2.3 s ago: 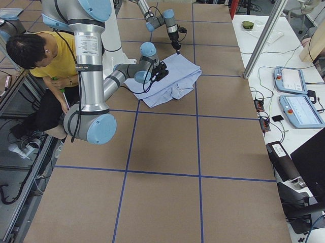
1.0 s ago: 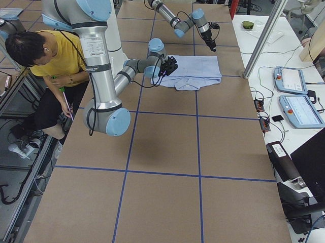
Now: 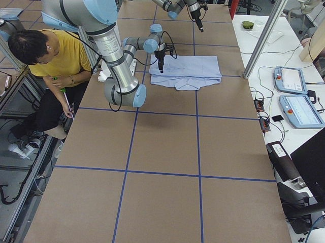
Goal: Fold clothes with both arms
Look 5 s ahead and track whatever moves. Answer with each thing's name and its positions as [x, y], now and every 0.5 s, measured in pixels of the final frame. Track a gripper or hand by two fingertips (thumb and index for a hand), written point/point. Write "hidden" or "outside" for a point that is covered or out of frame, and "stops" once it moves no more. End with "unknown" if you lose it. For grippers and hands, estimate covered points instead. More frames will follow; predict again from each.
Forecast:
hand on the right: [53, 77]/[52, 82] [53, 78]/[52, 82] [53, 79]/[51, 83] [53, 80]/[51, 84] [53, 80]/[51, 84] [53, 80]/[51, 84] [52, 80]/[50, 84] [52, 79]/[50, 86] [53, 79]/[52, 90] [52, 79]/[52, 88] [53, 79]/[52, 87]
robot's right gripper: [163, 66]/[162, 73] [161, 68]/[163, 73] [159, 69]/[161, 73] [158, 71]/[161, 75] [158, 76]/[161, 80] [154, 82]/[156, 87] [155, 79]/[157, 84] [159, 73]/[153, 80] [159, 73]/[150, 78] [157, 76]/[148, 81] [157, 78]/[149, 83]

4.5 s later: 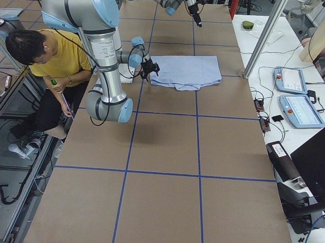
hand on the left: [71, 112]/[70, 117] [70, 113]/[69, 117] [69, 108]/[68, 114] [66, 102]/[65, 109] [64, 102]/[63, 106] [65, 101]/[63, 105] [65, 101]/[63, 105] [65, 101]/[64, 105] [66, 101]/[64, 105] [66, 101]/[64, 105] [66, 102]/[67, 107]
robot's left gripper: [199, 26]/[201, 28] [199, 26]/[201, 27] [199, 26]/[201, 27] [199, 26]/[201, 27] [194, 29]/[197, 29] [174, 44]/[179, 43] [159, 50]/[165, 50] [149, 56]/[155, 55] [145, 58]/[151, 58] stops
robot's right gripper: [157, 77]/[148, 82] [157, 78]/[149, 83] [157, 79]/[152, 82] [155, 80]/[155, 80] stops

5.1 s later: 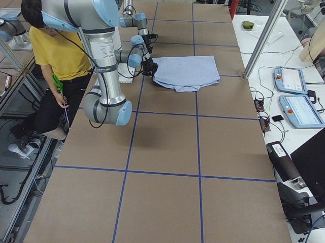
light blue shirt: [185, 72] [184, 72] [182, 72] [179, 71] [174, 71] [174, 72] [177, 73] [179, 74] [181, 73] [184, 74] [185, 74]
small white case: hidden hidden hidden [70, 80] [66, 77] [65, 76] [66, 76] [66, 76] [66, 76] stops
hand on the left: [67, 102]/[67, 107] [64, 101]/[66, 106] [61, 100]/[64, 105] [59, 97]/[63, 102] [62, 79]/[63, 84] [63, 75]/[63, 79] [63, 76]/[63, 79] [63, 75]/[63, 79] [64, 74]/[63, 79] [64, 73]/[64, 77] [62, 70]/[62, 75]
hand on the right: outside outside outside [70, 78]/[69, 83] [68, 76]/[66, 80] [68, 75]/[66, 79] [69, 75]/[66, 79] [69, 75]/[66, 79] [69, 74]/[67, 78] stops
robot's left gripper: [147, 60]/[150, 60] [149, 59]/[149, 59] [149, 55]/[149, 55] [148, 45]/[148, 45] [146, 38]/[146, 38] [146, 37]/[146, 37] [158, 39]/[158, 39] [174, 41]/[174, 41] [185, 45]/[185, 45] [193, 49]/[193, 49] [197, 53]/[198, 53]
robot's right gripper: [154, 78]/[154, 78] [154, 78]/[154, 78] [154, 77]/[154, 77] [150, 71]/[150, 72] [147, 66]/[146, 67] [145, 64]/[144, 64] [161, 65]/[160, 65] [180, 65]/[179, 65] [192, 68]/[191, 69] [199, 73]/[199, 73] [206, 74]/[203, 76]

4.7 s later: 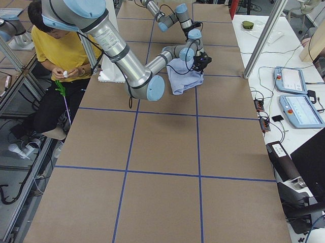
hand on the left: [63, 72]/[64, 77] [61, 69]/[61, 74] [58, 65]/[58, 71] [56, 62]/[55, 68] [51, 59]/[52, 64] [47, 56]/[49, 61] outside outside outside outside outside
robot's left gripper: [195, 51]/[195, 51] [197, 51]/[201, 51] [199, 42]/[203, 44] [198, 26]/[198, 29] [200, 10]/[197, 14] [198, 2]/[195, 7] outside/[195, 3] stops
robot's right gripper: [202, 74]/[202, 74] [210, 73]/[205, 77] [222, 80]/[214, 88] [228, 105]/[225, 117] [224, 136]/[226, 151] [213, 152]/[217, 170] [205, 154]/[208, 171] [202, 155]/[204, 173] [201, 157]/[203, 174] [202, 152]/[205, 170] [192, 149]/[193, 168]

